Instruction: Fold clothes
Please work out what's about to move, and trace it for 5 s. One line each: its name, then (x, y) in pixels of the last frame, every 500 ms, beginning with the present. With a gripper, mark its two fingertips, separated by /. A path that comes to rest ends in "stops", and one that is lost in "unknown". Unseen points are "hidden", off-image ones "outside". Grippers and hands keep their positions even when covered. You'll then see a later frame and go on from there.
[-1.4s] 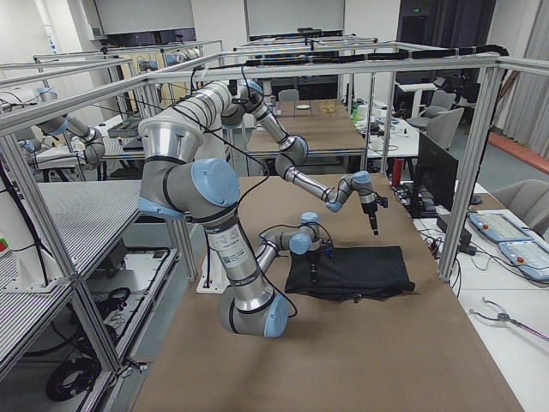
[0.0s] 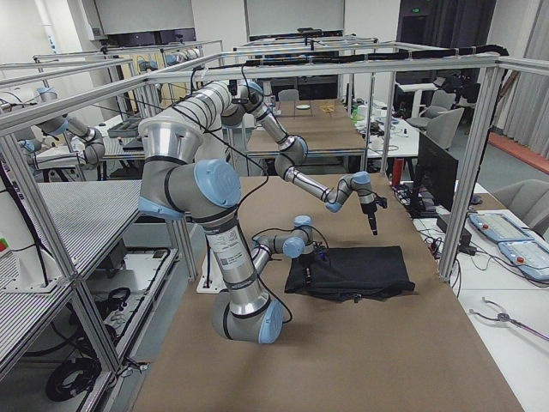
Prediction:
left gripper: (309, 288)/(309, 284) (308, 291)/(308, 287) (306, 294)/(306, 291) (308, 297)/(308, 294) (324, 299)/(324, 295) (341, 300)/(340, 297) (351, 306)/(350, 302) (359, 305)/(358, 302) (367, 301)/(366, 297) (364, 291)/(363, 287) (362, 294)/(361, 290)

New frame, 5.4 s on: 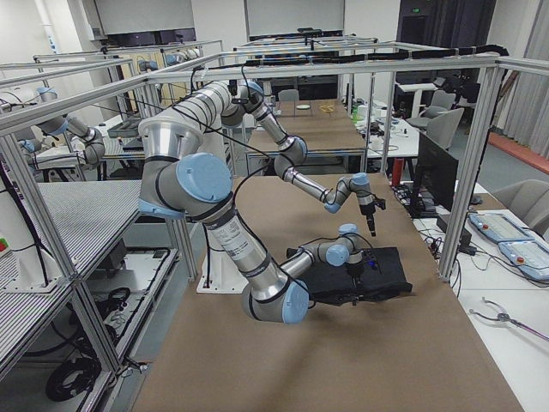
left gripper: (361, 300)/(360, 296) (370, 304)/(370, 301) (380, 308)/(379, 305) (382, 298)/(382, 295) (384, 294)/(383, 291) (386, 299)/(385, 295) (392, 305)/(391, 302) (400, 312)/(399, 309) (398, 315)/(396, 311) (356, 300)/(354, 294) (323, 291)/(320, 284)
right gripper: (374, 236)/(373, 233) (374, 237)/(373, 234) (373, 238)/(372, 235) (373, 238)/(372, 235) (373, 238)/(372, 235) (373, 238)/(372, 235) (372, 237)/(371, 235) (371, 237)/(370, 235) (367, 236)/(366, 233) (348, 232)/(347, 229) (322, 236)/(322, 232)

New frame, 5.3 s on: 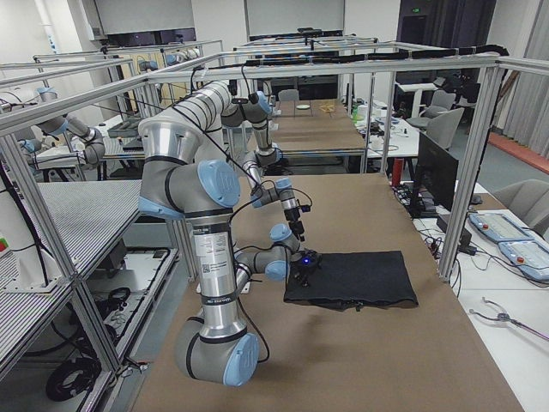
black garment: (351, 280) (351, 280) (351, 280) (351, 280) (351, 280) (351, 280) (351, 280) (351, 280) (351, 280) (346, 279) (336, 276)
left gripper: (307, 288)/(303, 281) (307, 288)/(303, 281) (307, 288)/(303, 281) (307, 290)/(303, 282) (305, 297)/(302, 290) (303, 305)/(301, 298) (302, 309)/(301, 302) (304, 306)/(302, 301) (305, 303)/(304, 299) (302, 294)/(301, 291) (296, 279)/(295, 277)
right gripper: (302, 242)/(303, 238) (295, 248)/(296, 243) (290, 253)/(292, 248) (292, 256)/(293, 251) (292, 256)/(293, 251) (292, 256)/(293, 251) (292, 256)/(293, 252) (292, 255)/(293, 252) (292, 255)/(293, 252) (294, 248)/(294, 245) (296, 234)/(297, 232)

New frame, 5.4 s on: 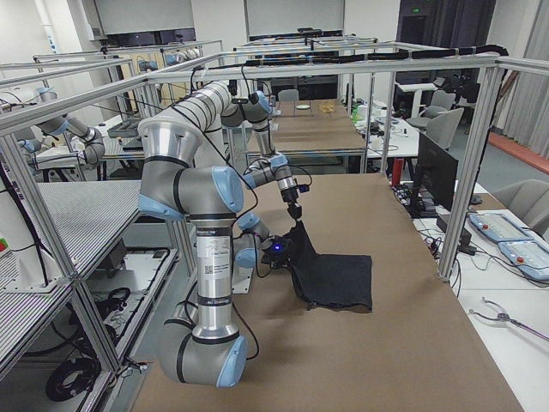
black garment: (328, 274) (339, 276) (343, 277) (346, 278) (349, 280) stops
metal reacher tool: (510, 321) (510, 321) (510, 321) (510, 321) (519, 325) (528, 327) (534, 323) (540, 319) (544, 317) hidden hidden
left gripper: (290, 267)/(290, 264) (321, 272)/(320, 270) (334, 279)/(333, 276) (347, 286)/(347, 283) (343, 280)/(340, 276) (344, 278)/(339, 273) (358, 289)/(354, 284) (373, 300)/(370, 295) (379, 314)/(377, 309) (376, 332)/(374, 328) outside
right gripper: (298, 221)/(298, 220) (336, 223)/(337, 221) (352, 230)/(353, 228) (368, 238)/(369, 236) (375, 240)/(376, 237) (379, 241)/(380, 238) (377, 242)/(379, 238) (375, 242)/(377, 238) (371, 239)/(373, 236) (365, 233)/(367, 231) (358, 209)/(359, 206)

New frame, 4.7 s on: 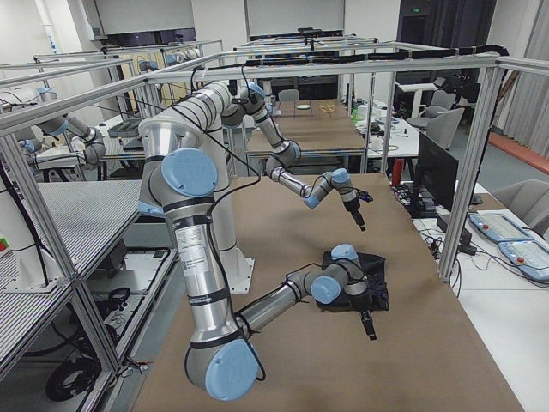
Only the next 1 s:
right gripper: (363, 231)/(364, 228) (354, 191)/(355, 189) (346, 156)/(347, 154)

